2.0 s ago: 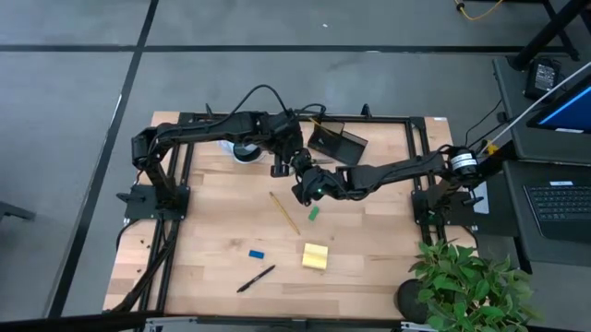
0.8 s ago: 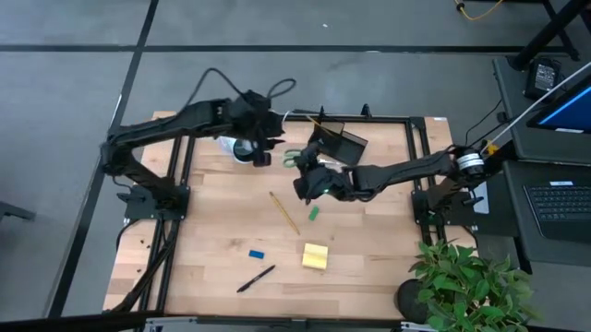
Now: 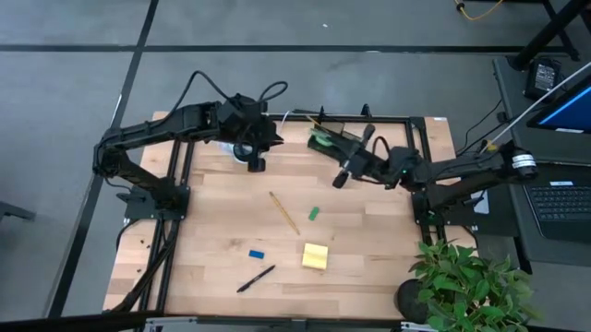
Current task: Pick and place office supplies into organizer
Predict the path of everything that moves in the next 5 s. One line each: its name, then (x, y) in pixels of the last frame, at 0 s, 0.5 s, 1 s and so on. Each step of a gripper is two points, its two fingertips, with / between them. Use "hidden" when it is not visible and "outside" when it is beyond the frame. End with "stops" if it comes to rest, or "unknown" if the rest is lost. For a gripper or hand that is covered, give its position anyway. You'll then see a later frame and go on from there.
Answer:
green-handled scissors: (323, 139) (319, 127) (308, 120) (300, 120) (298, 127) (297, 133) (296, 136) (296, 130) (293, 117) (306, 114) (320, 114)
robot's left gripper: (282, 141)/(282, 142) (287, 144)/(287, 144) (288, 136)/(288, 136) (282, 129)/(283, 130) (289, 129)/(289, 137) (299, 132)/(299, 141) (300, 136)/(300, 137) (299, 132)/(299, 133) (294, 118)/(294, 120) (298, 112)/(299, 114) (316, 110)/(316, 111)
robot's right gripper: (325, 141)/(326, 138) (332, 129)/(334, 126) (314, 125)/(315, 121) (313, 124)/(314, 120) (311, 136)/(312, 132) (311, 137)/(311, 134) (311, 138)/(311, 134) (310, 140)/(311, 130) (316, 138)/(318, 122) (320, 154)/(320, 152) (320, 180)/(319, 180)

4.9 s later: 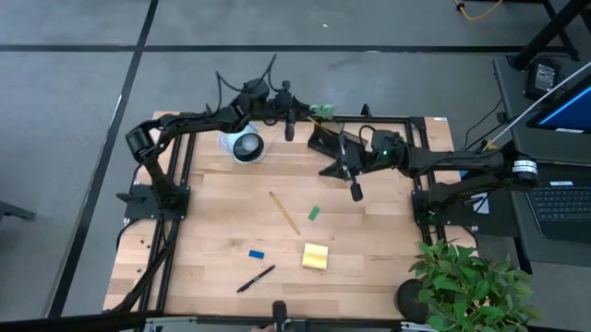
green-handled scissors: (319, 113) (322, 117) (322, 122) stops
robot's left gripper: (315, 110)/(315, 112) (315, 112)/(316, 114) (316, 113)/(316, 116) (316, 112)/(316, 116) (310, 127)/(310, 130) (294, 165)/(294, 166) (279, 179)/(279, 179) (262, 185)/(262, 185) (252, 188)/(252, 188) (247, 187)/(247, 187) (246, 189)/(246, 189)
robot's right gripper: (319, 174)/(319, 174) (319, 188)/(319, 188) (319, 188)/(319, 188) (319, 189)/(319, 188) (319, 189)/(319, 189) (323, 195)/(323, 194) (326, 196)/(326, 196) (318, 198)/(318, 197) (311, 210)/(310, 207) (314, 216)/(309, 207) (315, 218)/(310, 210)

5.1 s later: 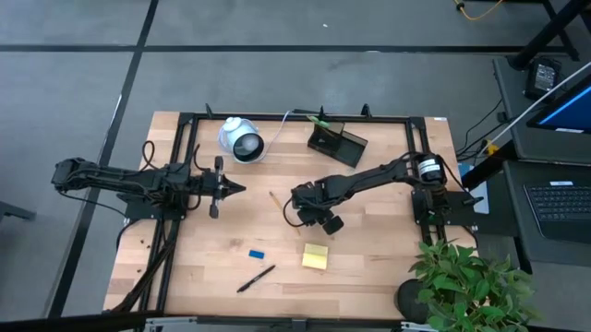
robot's right gripper: (316, 218)/(310, 210) (318, 217)/(313, 210) (317, 215)/(316, 213) (310, 204)/(309, 203) (308, 195)/(308, 194) (309, 170)/(309, 169) (313, 159)/(313, 157) (321, 144)/(321, 143) stops

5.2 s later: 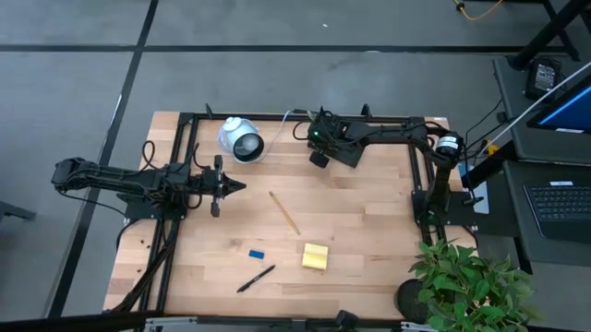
robot's left gripper: (246, 186)/(246, 186) (246, 186)/(246, 186) (246, 186)/(246, 186) (246, 186)/(246, 186) (246, 188)/(246, 188) (245, 196)/(245, 196) (244, 203)/(244, 203) stops
robot's right gripper: (320, 140)/(321, 139) (321, 140)/(323, 136) (320, 141)/(323, 137) (316, 142)/(318, 139) (307, 173)/(307, 173) (301, 231)/(301, 231) (302, 264)/(302, 264) (301, 285)/(301, 285) (308, 282)/(308, 280) (310, 285)/(310, 273) (312, 276)/(312, 267)

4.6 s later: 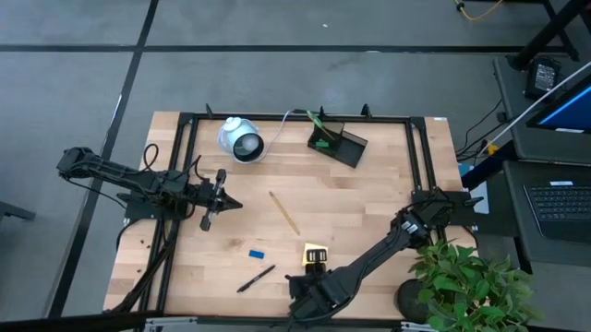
robot's right gripper: (310, 285)/(310, 273) (312, 276)/(312, 267) (314, 266)/(315, 259) (315, 266)/(315, 259) (316, 264)/(317, 257) (314, 265)/(315, 258) (313, 265)/(314, 257) (313, 268)/(314, 254) (312, 262)/(313, 251) (313, 262)/(314, 250) (314, 258)/(314, 252)

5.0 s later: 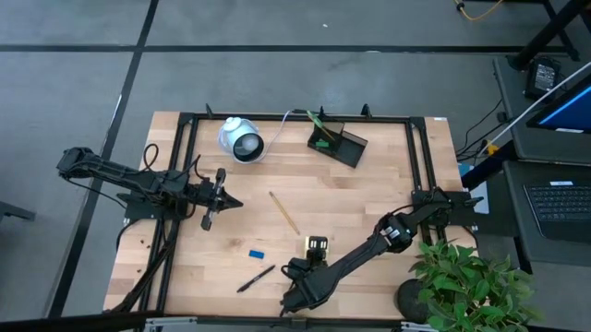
yellow sticky note pad: (316, 247) (313, 246) (309, 241) (305, 218) (319, 190) (343, 171) hidden hidden hidden hidden hidden
robot's right gripper: (314, 258)/(314, 252) (316, 254)/(316, 253) (309, 245)/(309, 244) (303, 222)/(304, 221) (321, 193)/(322, 192) (344, 171)/(344, 170) (344, 147)/(345, 146) (348, 143)/(348, 142) (346, 148)/(347, 147) stops

